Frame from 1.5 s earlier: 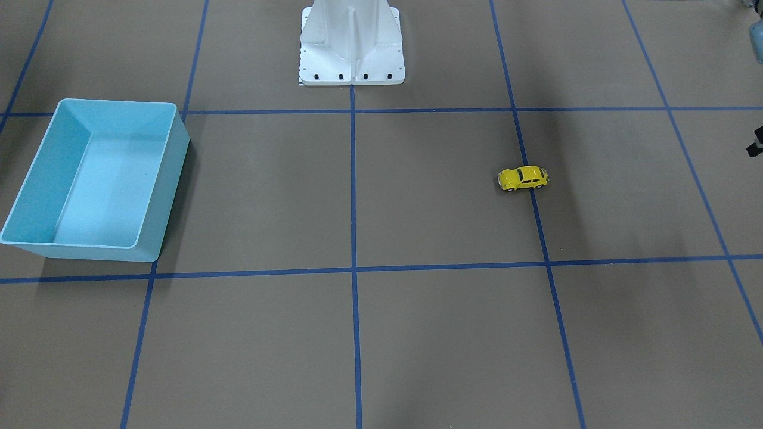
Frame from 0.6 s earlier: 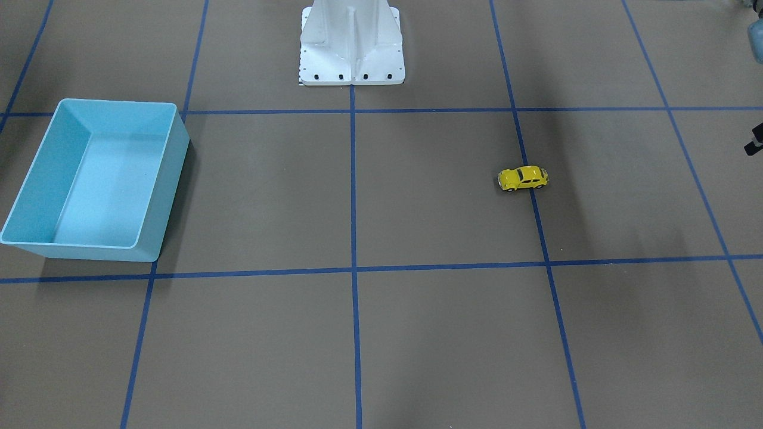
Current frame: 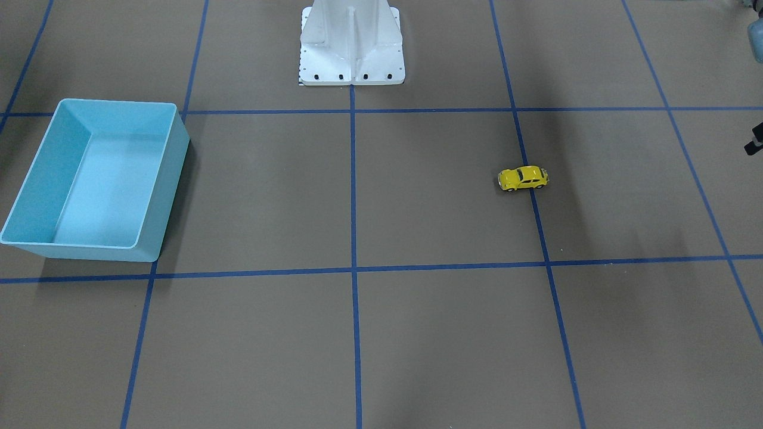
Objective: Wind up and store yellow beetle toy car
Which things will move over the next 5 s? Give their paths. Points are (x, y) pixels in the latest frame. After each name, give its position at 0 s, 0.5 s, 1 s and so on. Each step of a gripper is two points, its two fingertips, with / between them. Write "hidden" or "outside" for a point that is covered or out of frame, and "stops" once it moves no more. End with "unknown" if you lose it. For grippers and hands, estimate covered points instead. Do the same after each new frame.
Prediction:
robot's left gripper: outside/(750, 152) outside/(750, 152) outside/(749, 153) outside/(741, 156) outside/(721, 162) (702, 172)/(657, 156) (612, 174)/(572, 152) (552, 163)/(519, 139) (549, 170)/(529, 140) (535, 180)/(524, 149) (532, 182)/(525, 150)

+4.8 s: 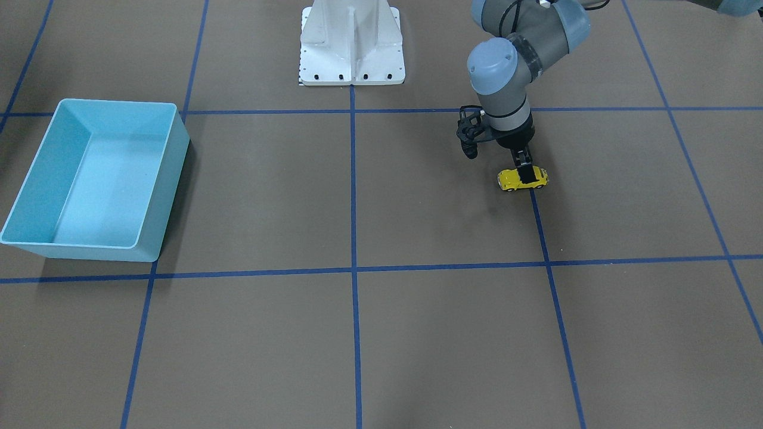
robot's left gripper: (532, 181)/(525, 149) (531, 186)/(524, 154) (531, 190)/(524, 159) (529, 193)/(522, 164) (528, 187)/(524, 172) (535, 181)/(532, 165) (535, 176)/(533, 160) (525, 178)/(523, 163) (521, 180)/(521, 165) (524, 182)/(524, 166) (536, 180)/(536, 165)

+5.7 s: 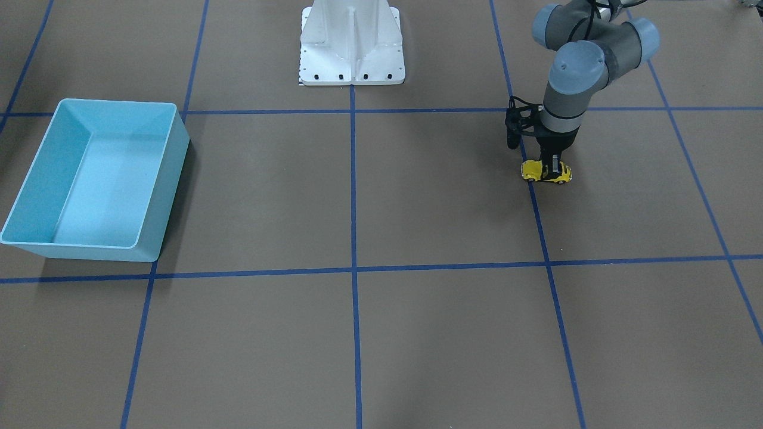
yellow beetle toy car: (546, 172) (552, 168) (555, 165) (558, 163) (561, 161) (565, 159) (568, 156) (556, 154) (435, 146) (313, 138) (250, 133)
robot's left gripper: (547, 178)/(546, 163) (554, 175)/(553, 160) (558, 170)/(557, 156) (560, 170)/(559, 155) (564, 167)/(563, 152) (569, 164)/(568, 150) (571, 164)/(570, 149) (573, 163)/(572, 144) (576, 166)/(574, 135) (582, 166)/(579, 136) (602, 170)/(595, 139)

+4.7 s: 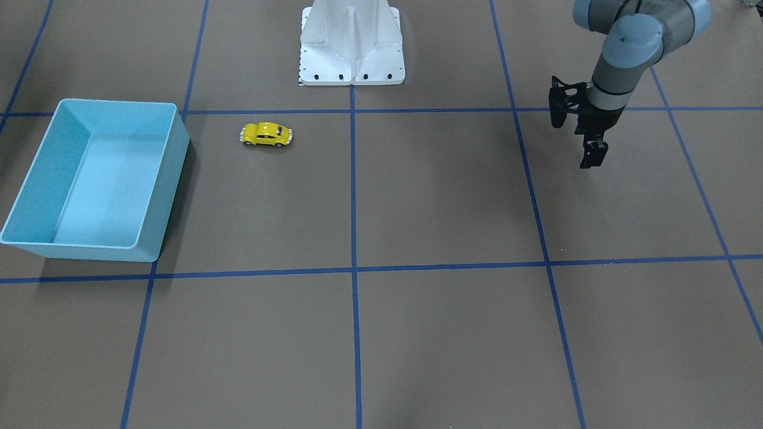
yellow beetle toy car: (266, 135) (241, 132) (217, 129) stops
robot's left gripper: (587, 167)/(583, 136) (617, 172)/(607, 141) (663, 173)/(640, 142) (708, 155)/(662, 141) (731, 143)/(686, 138) outside/(722, 136) outside/(750, 138) outside/(760, 138) stops
robot's right gripper: outside outside outside outside outside (5, 102)/outside (103, 110)/(67, 144) (182, 97)/(161, 131) (213, 91)/(204, 123) (220, 104)/(215, 134) (224, 112)/(221, 142)

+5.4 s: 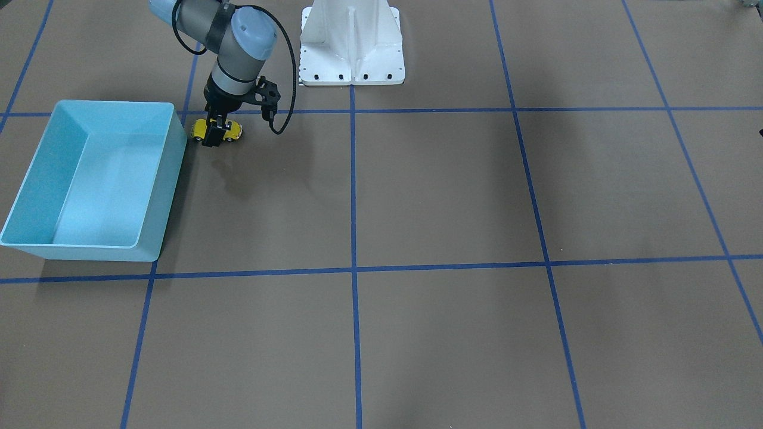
yellow beetle toy car: (217, 129) (218, 130) (217, 131) (203, 129) (184, 130) (133, 146) (95, 157) (108, 151) (122, 145) stops
robot's right gripper: (224, 114)/(223, 144) (224, 116)/(223, 144) (225, 123)/(224, 137) (217, 117)/(216, 133) (154, 127)/(153, 145) (105, 142)/(104, 160) (109, 152)/(107, 171) (112, 150)/(107, 185) (30, 159)/(1, 200) outside outside

